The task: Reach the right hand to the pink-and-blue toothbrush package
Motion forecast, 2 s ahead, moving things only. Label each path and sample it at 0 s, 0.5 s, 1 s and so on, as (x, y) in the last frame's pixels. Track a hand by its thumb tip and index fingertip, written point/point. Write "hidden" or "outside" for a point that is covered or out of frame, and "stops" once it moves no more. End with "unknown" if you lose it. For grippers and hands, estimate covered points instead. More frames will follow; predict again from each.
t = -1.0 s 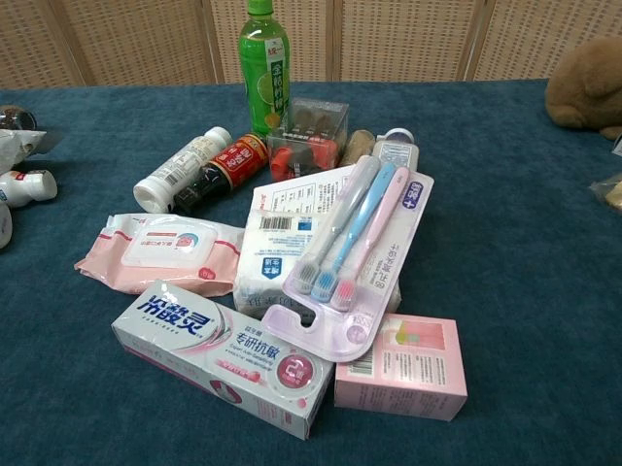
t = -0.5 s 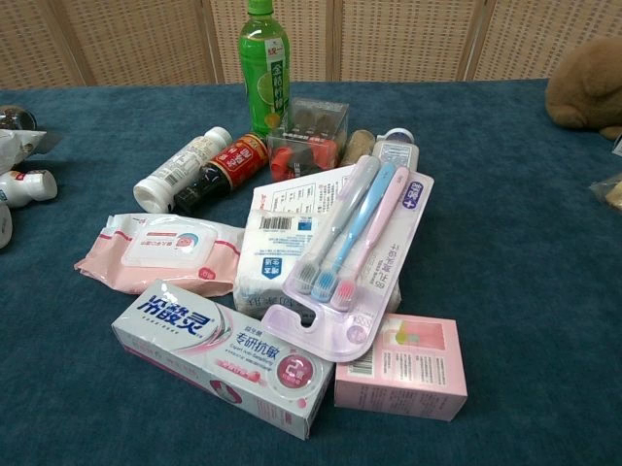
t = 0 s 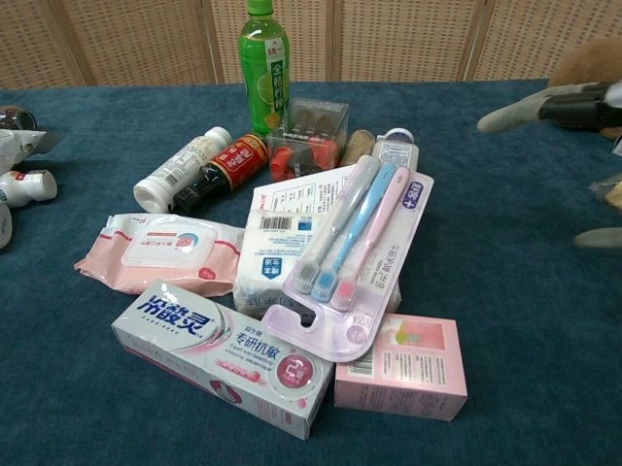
pink-and-blue toothbrush package: (352, 258) (352, 258) (352, 258) (367, 254) (422, 156)
right robot hand: (575, 240)/(479, 126) (467, 264)/(359, 176) (430, 266)/(320, 195) (425, 261)/(332, 209) (480, 180)/(395, 115)

